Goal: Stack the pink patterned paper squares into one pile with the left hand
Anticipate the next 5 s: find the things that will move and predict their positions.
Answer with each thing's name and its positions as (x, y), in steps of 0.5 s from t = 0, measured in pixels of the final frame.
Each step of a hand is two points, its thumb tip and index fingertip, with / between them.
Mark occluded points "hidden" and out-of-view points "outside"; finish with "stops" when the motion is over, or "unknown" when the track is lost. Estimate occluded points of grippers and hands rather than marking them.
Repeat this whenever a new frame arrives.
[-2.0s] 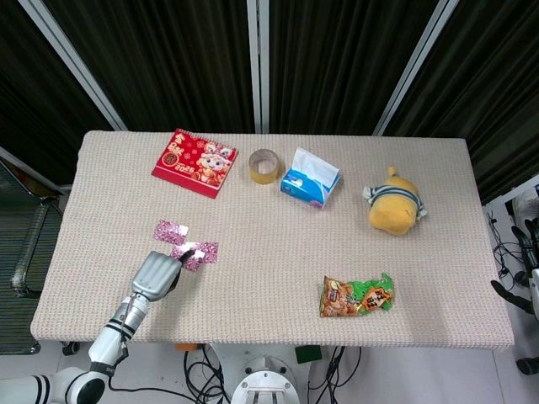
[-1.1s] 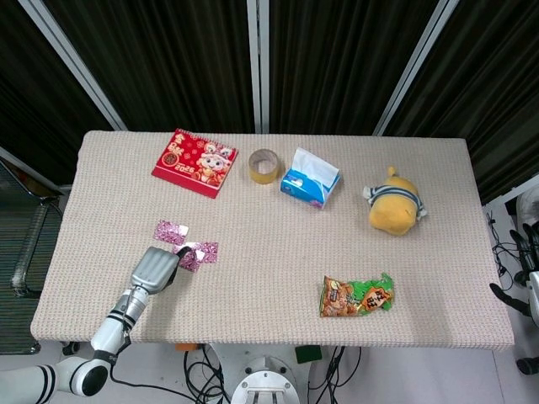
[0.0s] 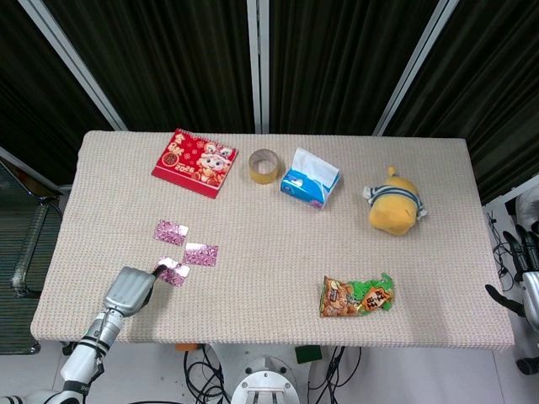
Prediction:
pink patterned paper square: (200, 254) (200, 254) (200, 254) (201, 254) (201, 253) (198, 249) (184, 234) (171, 231) stops
left robot hand: (152, 286)/(165, 267) (170, 277)/(180, 246) (194, 274)/(202, 237) (198, 268)/(206, 239) (199, 263)/(207, 240) (194, 259)/(204, 236) (179, 244)/(190, 221) (164, 240)/(176, 217) (163, 241)/(173, 219) (162, 242)/(173, 220) (164, 248)/(177, 223)
right robot hand: (486, 286)/(504, 232) (487, 285)/(506, 232) (489, 285)/(509, 231) (493, 285)/(514, 231) (493, 285)/(515, 231) (494, 286)/(516, 231) stops

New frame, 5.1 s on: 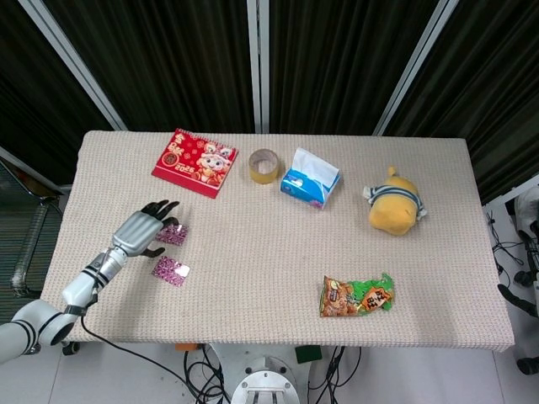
pink patterned paper square: (172, 271) (172, 271) (172, 271) (172, 270) (170, 265) (166, 242) (166, 231) stops
left robot hand: (164, 249)/(178, 224) (163, 283)/(183, 253) (166, 285)/(184, 259) (167, 281)/(182, 259) (166, 275)/(179, 254) (161, 251)/(172, 232) (160, 240)/(169, 221) (160, 240)/(169, 220) (158, 240)/(169, 218) (157, 241)/(169, 215) (155, 242)/(172, 212)

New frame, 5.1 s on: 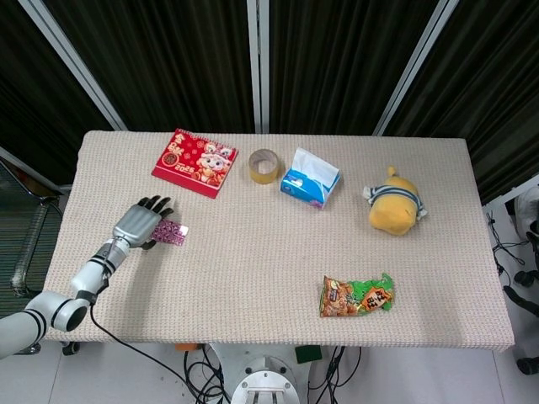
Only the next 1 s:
left robot hand: (155, 242)/(173, 211) (157, 242)/(168, 221) (158, 242)/(171, 217)

